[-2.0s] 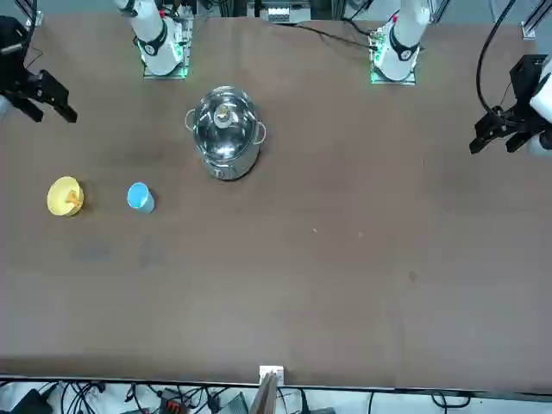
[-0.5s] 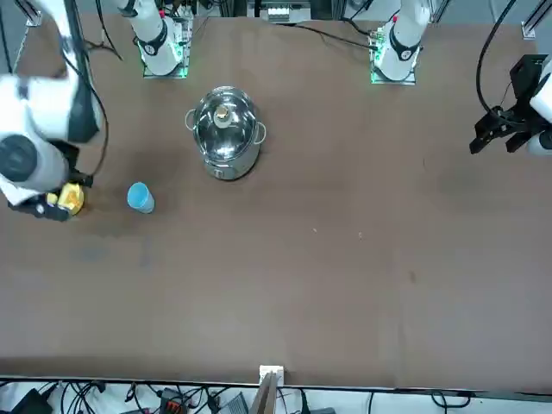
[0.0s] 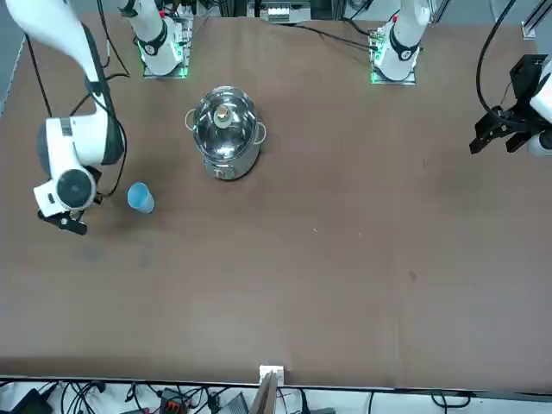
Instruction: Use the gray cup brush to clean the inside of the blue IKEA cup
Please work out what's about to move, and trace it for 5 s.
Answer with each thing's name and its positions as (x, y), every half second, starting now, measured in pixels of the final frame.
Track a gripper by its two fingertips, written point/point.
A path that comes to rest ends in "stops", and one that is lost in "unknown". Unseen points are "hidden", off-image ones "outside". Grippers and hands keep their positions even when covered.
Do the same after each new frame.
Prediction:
left gripper: (93, 204)/(101, 198) (79, 204)/(90, 197) (72, 202)/(80, 195) (69, 203)/(76, 196) (67, 203)/(72, 197) (66, 202)/(69, 198) (65, 202)/(68, 197) (63, 201)/(65, 197) (59, 205)/(61, 199) (56, 212)/(60, 207) (61, 214)/(64, 209)

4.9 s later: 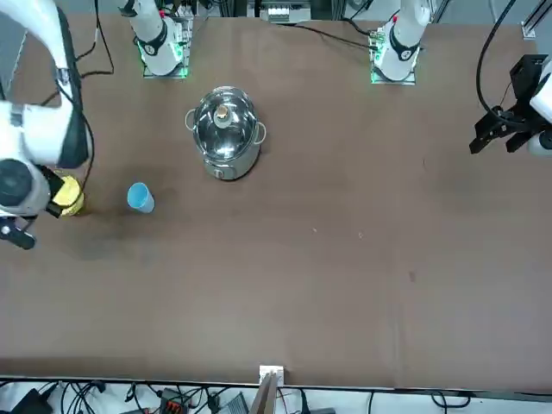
cup brush with orange handle and gray head: (67, 208) (83, 205) (98, 202) (114, 200) (129, 192) (135, 190) (135, 191) (133, 192) (133, 199) (141, 199) (138, 198)
left gripper: (57, 216)/(60, 210) (73, 210)/(75, 205) (88, 204)/(91, 199) (106, 200)/(107, 194) (120, 193)/(121, 187) (126, 191)/(128, 185) (127, 193)/(129, 187) (126, 194)/(128, 189) (127, 201)/(129, 195) (137, 203)/(140, 197) (135, 203)/(137, 197)

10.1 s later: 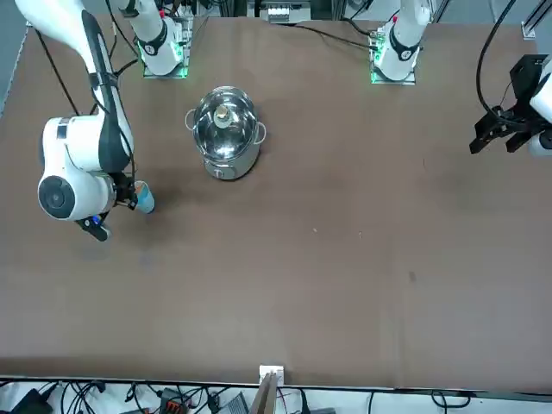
cup brush with orange handle and gray head: (138, 191) (132, 190) (133, 195) (133, 197) (130, 197) (109, 185) (75, 189) (67, 194) (71, 198) (73, 198) (73, 201)
left gripper: (133, 207)/(136, 200) (126, 208)/(129, 201) (127, 213)/(131, 207) (126, 215)/(131, 208) (121, 213)/(126, 205) (101, 202)/(106, 195) (68, 202)/(73, 196) (61, 206)/(65, 200) (69, 203)/(72, 197) stops

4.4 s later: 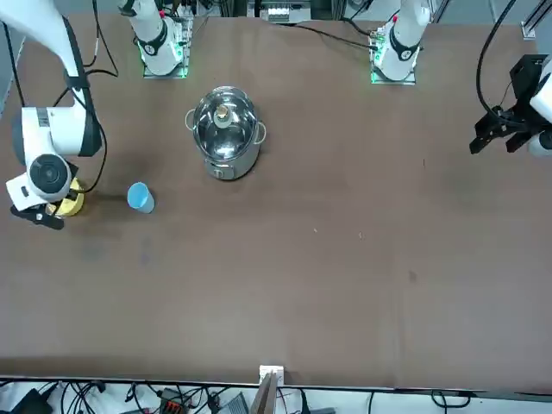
left gripper: (72, 199)/(76, 193) (72, 202)/(76, 196) (71, 204)/(75, 198) (70, 205)/(75, 199) (70, 205)/(74, 199) (69, 206)/(76, 198) (72, 209)/(79, 199) (89, 216)/(94, 210) (86, 213)/(90, 206) (77, 201)/(80, 194) (69, 184)/(72, 177)

